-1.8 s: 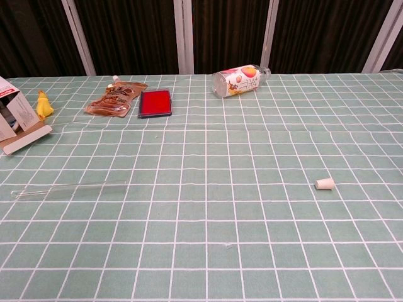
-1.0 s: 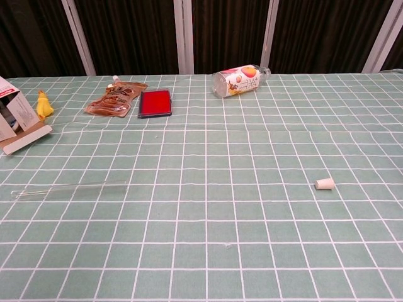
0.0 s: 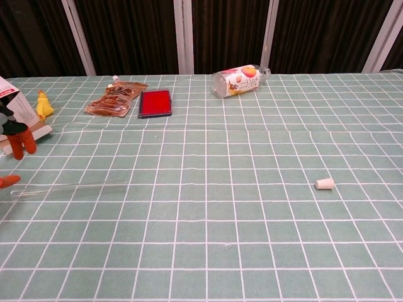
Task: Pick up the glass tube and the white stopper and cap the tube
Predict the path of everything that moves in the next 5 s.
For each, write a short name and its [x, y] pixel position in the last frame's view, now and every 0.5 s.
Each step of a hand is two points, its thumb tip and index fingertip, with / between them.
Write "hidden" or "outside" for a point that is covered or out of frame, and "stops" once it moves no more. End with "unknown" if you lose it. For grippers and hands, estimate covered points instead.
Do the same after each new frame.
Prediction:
clear glass test tube: [70, 191] [70, 191] [70, 191] [74, 184] [82, 165] [98, 125] [108, 91] [108, 76] [110, 77] stops
left robot hand: [19, 178]/[32, 152] [39, 197]/[50, 176] [51, 200]/[59, 186] [55, 191]/[63, 180] [63, 172]/[72, 162] [77, 133]/[87, 123] [86, 102]/[96, 92] [87, 88]/[96, 79] [88, 89]/[98, 80] stops
right robot hand: outside outside outside outside outside outside outside [346, 178]/[338, 160] [331, 186]/[325, 170] [330, 189]/[325, 175] [330, 188]/[328, 175]

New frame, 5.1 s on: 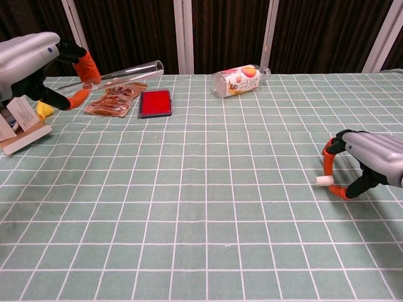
clear glass test tube: [110, 80] [136, 90] [179, 99] [176, 103] [171, 106] [177, 110] [183, 113] [187, 114] [191, 116] [193, 116] [194, 113]
white stopper: [325, 181] [331, 128] [302, 62] [265, 65] [256, 72] [249, 76] [245, 78] [243, 81] stops
left robot hand: [88, 92]/[98, 82] [115, 104]/[123, 94] [155, 118]/[161, 110] [157, 121]/[162, 113] [154, 123]/[158, 115] [161, 126]/[164, 118] [166, 128]/[169, 121] [169, 130]/[173, 123] [173, 132]/[177, 125] [176, 132]/[180, 125] [178, 128]/[182, 121]
right robot hand: [330, 187]/[329, 174] [335, 135]/[334, 121] [309, 69]/[306, 53] [273, 70]/[268, 56] [264, 77]/[258, 63] [258, 82]/[251, 67] [254, 83]/[247, 69] [252, 86]/[246, 72] [250, 89]/[245, 74] [248, 91]/[242, 76] [245, 92]/[232, 67]

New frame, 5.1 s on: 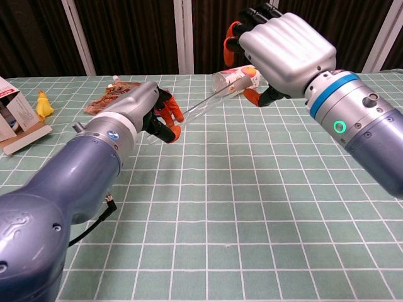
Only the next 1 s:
clear glass test tube: [195, 112] [188, 115] [169, 164]
white stopper: [242, 83] [236, 91] [222, 164]
left robot hand: [179, 127]/[182, 120] [169, 128]/[173, 121] [150, 167]/[156, 160]
right robot hand: [245, 92]/[229, 65] [266, 91]/[236, 27] [286, 72]/[263, 3]

